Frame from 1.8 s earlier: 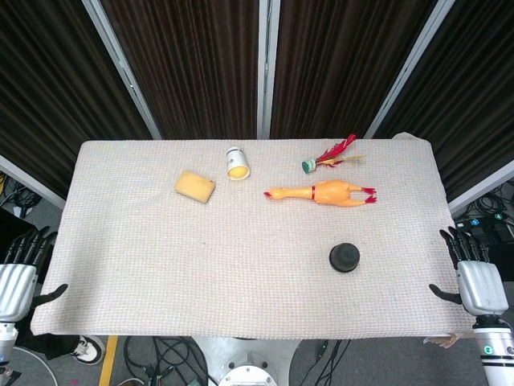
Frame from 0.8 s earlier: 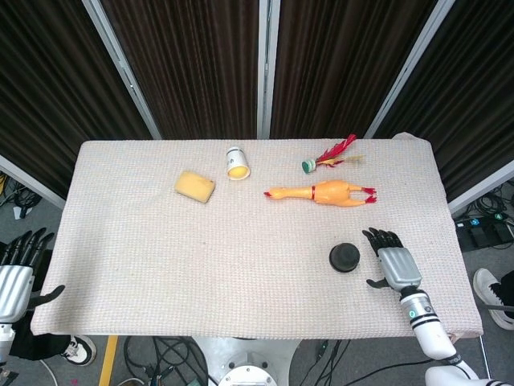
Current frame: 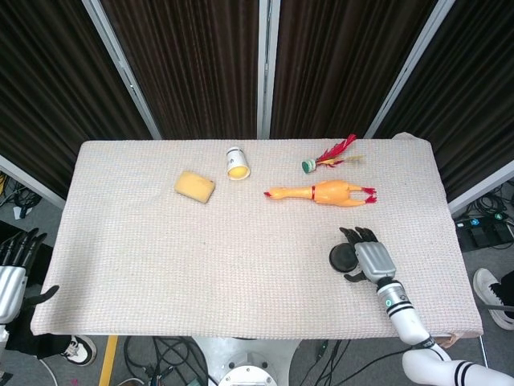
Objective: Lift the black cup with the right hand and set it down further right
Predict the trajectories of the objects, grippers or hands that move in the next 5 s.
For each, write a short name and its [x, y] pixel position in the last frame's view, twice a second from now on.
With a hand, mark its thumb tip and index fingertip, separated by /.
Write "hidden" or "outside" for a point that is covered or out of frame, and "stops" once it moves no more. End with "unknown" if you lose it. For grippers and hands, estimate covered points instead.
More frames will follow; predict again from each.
black dice cup: [345, 257] [345, 257] [345, 257] [344, 257] [344, 257] [347, 246] [354, 227] [360, 220] [370, 223] [369, 221] [362, 221]
black round base with dice: [344, 257] [344, 257] [344, 257] [343, 257] [343, 257] [347, 247] [353, 228] [359, 220] [369, 224] [368, 222] [361, 222]
right robot hand: [345, 275]/[340, 228] [343, 274]/[338, 227] [342, 274]/[339, 228] [341, 272]/[338, 228] [341, 271]/[338, 228] [345, 262]/[342, 227] [350, 244]/[351, 207] [355, 238]/[357, 198] [366, 240]/[368, 203] [363, 239]/[368, 199] [356, 240]/[359, 199]

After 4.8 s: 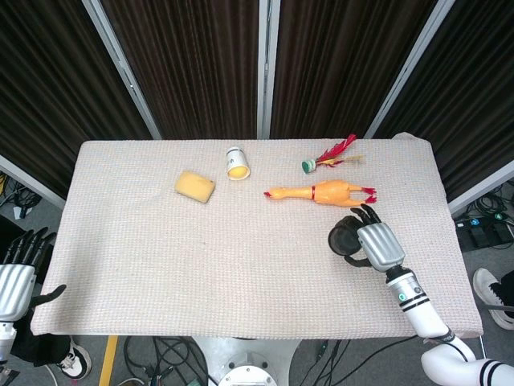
black dice cup: [345, 240] [370, 218] [365, 229] [353, 230] [349, 224] [335, 236] [338, 245] [347, 242] [327, 259] [342, 243] [350, 237]
black round base with dice: [345, 240] [369, 218] [364, 230] [352, 231] [348, 226] [334, 237] [337, 245] [346, 244] [327, 260] [341, 243] [350, 238]
right robot hand: [345, 257]/[341, 220] [364, 237]/[366, 196] [366, 246]/[358, 210] [355, 247]/[346, 211] [351, 242]/[343, 207] [338, 253]/[328, 218] [340, 262]/[330, 226] [349, 260]/[340, 224] [331, 276]/[319, 240] [344, 260]/[335, 224] [351, 254]/[344, 219]

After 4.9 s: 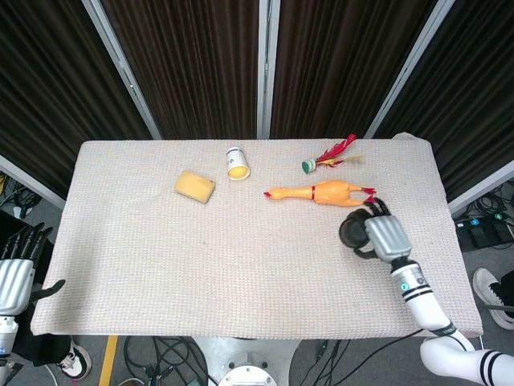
black dice cup: [355, 232] [332, 257] [363, 249] [362, 258] [363, 258] [363, 257] [367, 252] [384, 240] [401, 250] [399, 255] [398, 256]
black round base with dice: [354, 232] [331, 258] [362, 250] [362, 258] stops
right robot hand: [355, 249]/[349, 214] [336, 274]/[323, 240] [364, 266]/[357, 233] [365, 274]/[354, 236] [368, 273]/[357, 231] [367, 271]/[357, 239] [370, 266]/[363, 235] [384, 255]/[383, 223] [400, 265]/[400, 234] [403, 267]/[404, 216] [426, 256]/[443, 202]

